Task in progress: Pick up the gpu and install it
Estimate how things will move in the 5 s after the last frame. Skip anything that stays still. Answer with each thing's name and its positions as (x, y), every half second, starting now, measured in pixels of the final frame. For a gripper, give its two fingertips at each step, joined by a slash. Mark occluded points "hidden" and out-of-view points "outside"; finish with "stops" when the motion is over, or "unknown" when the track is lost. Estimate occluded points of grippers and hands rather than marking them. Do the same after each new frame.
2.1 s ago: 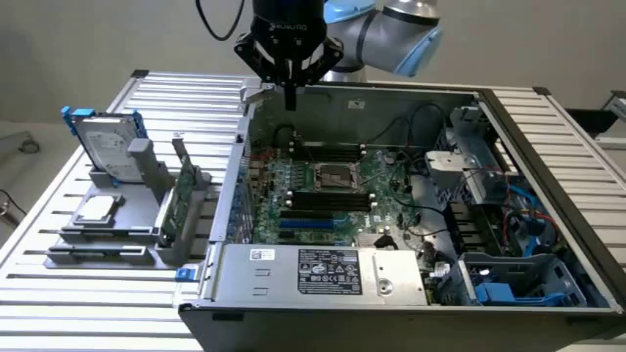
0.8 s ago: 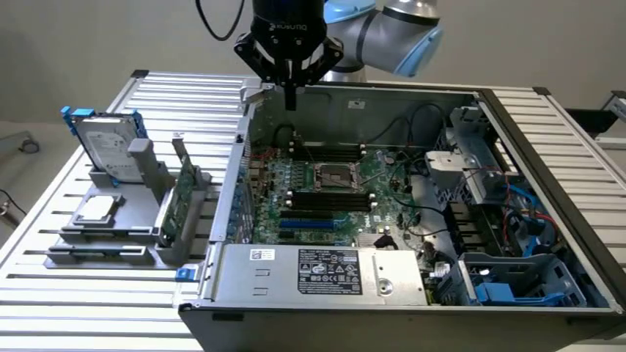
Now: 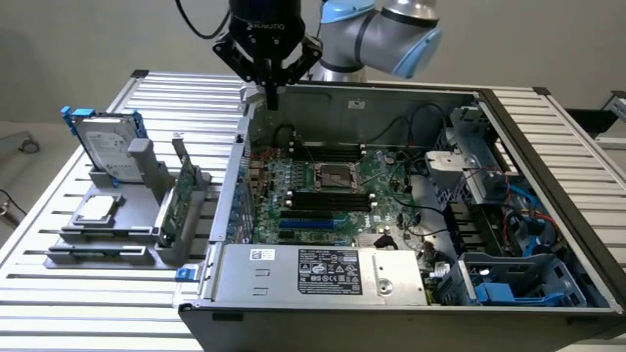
gripper: (272, 106)/(271, 106) (255, 106)/(255, 106) (238, 106)/(238, 106) (221, 107)/(221, 107) (205, 108)/(204, 108) (187, 108)/(187, 108) (166, 109)/(166, 109) (153, 110)/(153, 110) stops

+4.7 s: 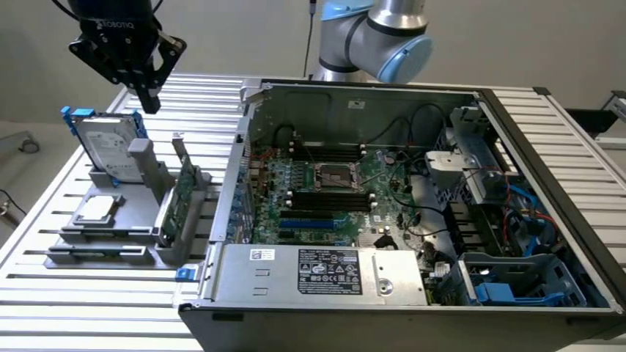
gripper: (153, 110)/(153, 110) (159, 111)/(147, 110) (164, 113)/(140, 112) (163, 123)/(139, 122) (163, 134)/(138, 133) (162, 141)/(137, 140) (158, 146)/(134, 145) (158, 151)/(134, 150) (160, 155)/(136, 155) (162, 160)/(138, 160) (163, 164)/(140, 164)

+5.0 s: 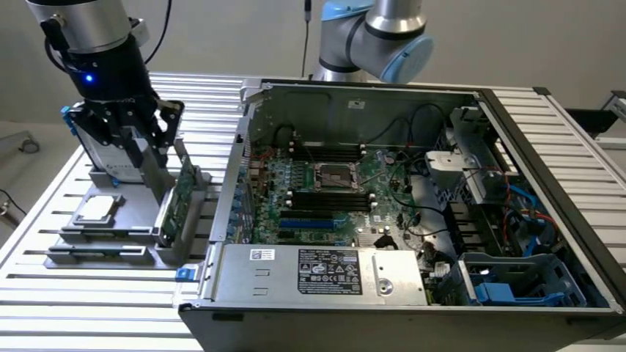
gripper: (163, 164)/(140, 164) (166, 169)/(143, 169) (168, 173)/(146, 173) (171, 177)/(149, 177) (174, 181)/(153, 181) (178, 185)/(157, 185) (179, 190)/(158, 190) (181, 194)/(160, 194) stops

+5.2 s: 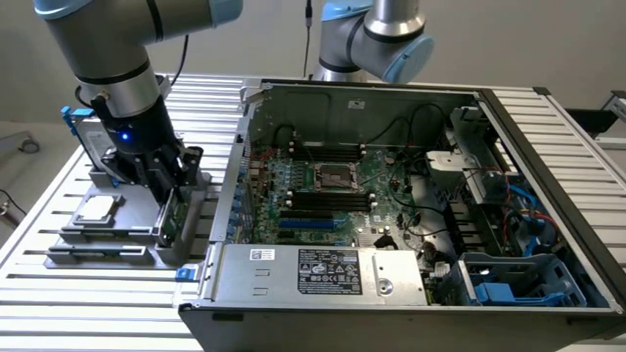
green graphics card: (176, 201) (176, 201) (176, 201) (176, 201) (176, 201) (176, 201) (176, 201) (175, 201) (173, 198) (170, 193) (167, 185)
gripper: (183, 198)/(162, 198) (183, 198)/(162, 198) (181, 198)/(164, 198) (178, 198)/(167, 198) (178, 198)/(167, 198) (178, 198)/(167, 198) (178, 198)/(167, 198) (178, 197)/(167, 197) (177, 194)/(166, 194) (174, 189)/(163, 189) (171, 180)/(159, 180)

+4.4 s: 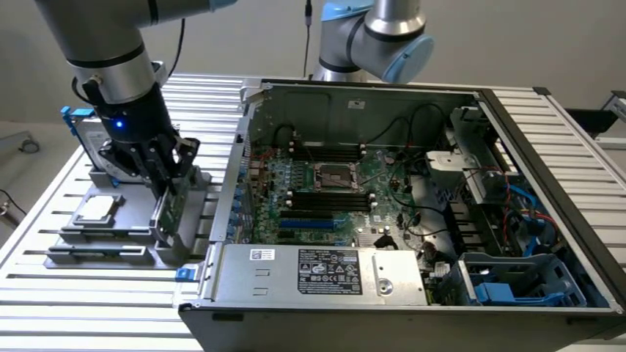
green graphics card: (171, 195) (168, 187) (164, 179) (161, 171) (159, 162) (161, 153) (170, 142) (183, 133) (198, 125) (209, 119) (225, 118)
gripper: (175, 190)/(164, 190) (172, 182)/(160, 182) (167, 171)/(156, 171) (163, 161)/(151, 160) (162, 149)/(149, 149) (167, 136)/(154, 136) (175, 123)/(162, 123) (189, 114)/(175, 114) (203, 107)/(188, 106) (217, 100)/(203, 99) (233, 98)/(219, 97)

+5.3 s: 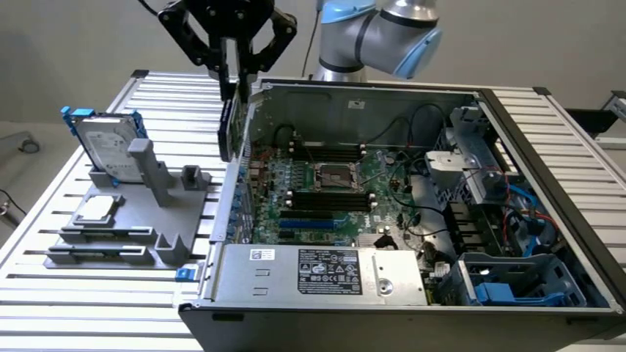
green graphics card: (234, 117) (253, 122) (273, 127) (292, 131) (312, 136) (322, 139) (333, 143) (343, 146) (354, 150) stops
gripper: (244, 98)/(230, 97) (263, 103)/(249, 101) (282, 109)/(268, 108) (300, 115)/(287, 114) (318, 121)/(305, 120) (335, 126)/(322, 125) (351, 131)/(339, 130) (360, 136)/(348, 135) stops

